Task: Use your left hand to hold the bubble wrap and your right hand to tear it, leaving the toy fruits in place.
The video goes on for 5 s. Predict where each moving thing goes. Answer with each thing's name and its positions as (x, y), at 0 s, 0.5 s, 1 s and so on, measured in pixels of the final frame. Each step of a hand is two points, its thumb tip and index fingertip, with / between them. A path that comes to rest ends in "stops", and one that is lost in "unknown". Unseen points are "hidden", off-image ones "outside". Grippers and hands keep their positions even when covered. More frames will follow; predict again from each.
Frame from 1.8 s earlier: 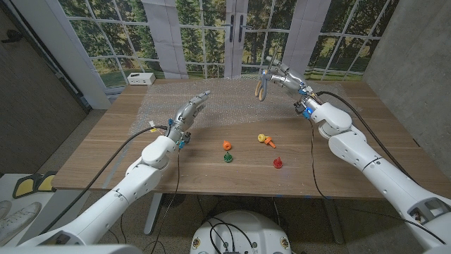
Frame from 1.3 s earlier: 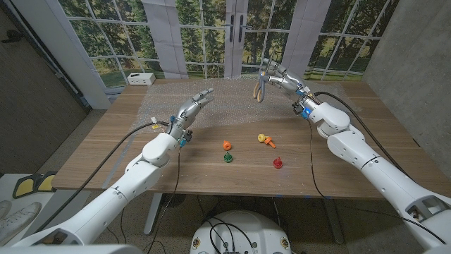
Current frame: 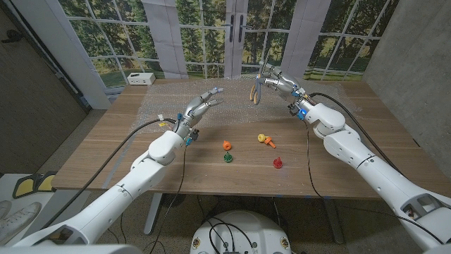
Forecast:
left robot hand: (223, 101)/(223, 89) (225, 100)/(225, 88) (227, 99)/(227, 88) (229, 100)/(230, 90) (231, 101)/(232, 91) (234, 102)/(235, 92) (236, 102)/(237, 93) (238, 102)/(239, 93) (239, 103)/(241, 94) (241, 103)/(243, 93) (243, 102)/(246, 94)
right robot hand: (257, 80)/(260, 63) (256, 80)/(259, 63) (255, 81)/(257, 64) (254, 83)/(256, 65) (254, 83)/(256, 65) (253, 83)/(255, 66) stops

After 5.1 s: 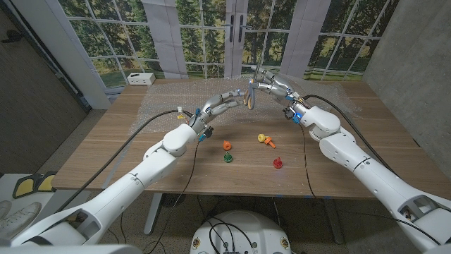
right robot hand: (252, 85)/(252, 67) (251, 85)/(251, 67) (250, 85)/(250, 67) (250, 85)/(250, 67) (250, 86)/(249, 67) (248, 86)/(248, 67) (246, 86)/(246, 66) (245, 86)/(245, 66) stops

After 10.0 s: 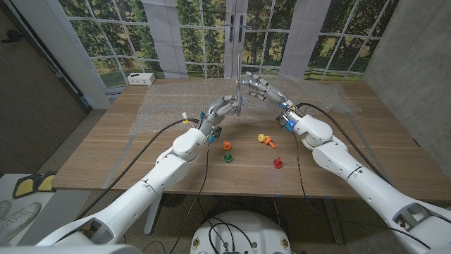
scissors with gray and orange handles: (239, 92) (233, 89) (233, 84) (230, 85) (223, 87) (215, 88) (208, 96) (207, 98) (211, 100) stops
left robot hand: (240, 103)/(247, 100) (234, 101)/(242, 98) (230, 98)/(239, 94) (227, 97)/(236, 92) (223, 96)/(230, 91) (219, 90)/(224, 94) (213, 80)/(228, 98) (217, 81)/(231, 100) (218, 82)/(231, 105) (219, 84)/(229, 107) (219, 84)/(228, 107)
right robot hand: (249, 93)/(243, 81) (256, 93)/(251, 81) (259, 94)/(254, 81) (259, 93)/(254, 81) (260, 92)/(254, 80) (260, 91)/(254, 79) (258, 90)/(254, 78) (257, 90)/(254, 78) (259, 90)/(254, 78) stops

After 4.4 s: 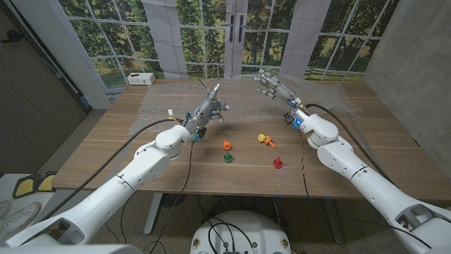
scissors with gray and orange handles: (213, 102) (213, 100) (213, 99) (214, 98) (214, 99) (215, 100) (213, 100) (210, 101) (207, 101) (204, 102) (201, 104)
left robot hand: (218, 84)/(230, 107) (219, 84)/(228, 107) (219, 84)/(227, 107) (220, 85)/(225, 107) (221, 85)/(226, 108) (221, 86)/(227, 109) (219, 86)/(225, 110) (217, 87)/(222, 111) (214, 87)/(220, 112) (211, 88)/(217, 114) (208, 90)/(214, 116)
right robot hand: (260, 90)/(255, 78) (261, 90)/(256, 78) (261, 89)/(256, 77) (262, 89)/(257, 77) (264, 88)/(259, 76) (266, 87)/(260, 75) (267, 87)/(261, 74) (267, 86)/(262, 74) (269, 85)/(264, 73) (270, 82)/(265, 72) (266, 79)/(263, 73)

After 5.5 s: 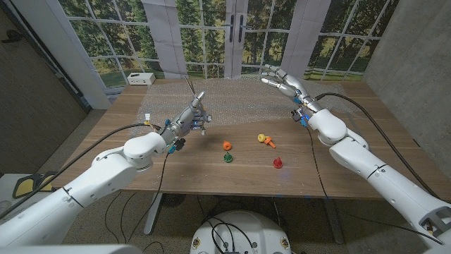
right robot hand: (261, 80)/(261, 74) (258, 84)/(258, 76) (254, 89)/(254, 78) (250, 93)/(250, 82) (248, 97)/(247, 85) (246, 101)/(243, 89) (242, 103)/(240, 93) (241, 106)/(238, 97) (241, 109)/(239, 100) (241, 112)/(240, 103) (243, 114)/(241, 107)

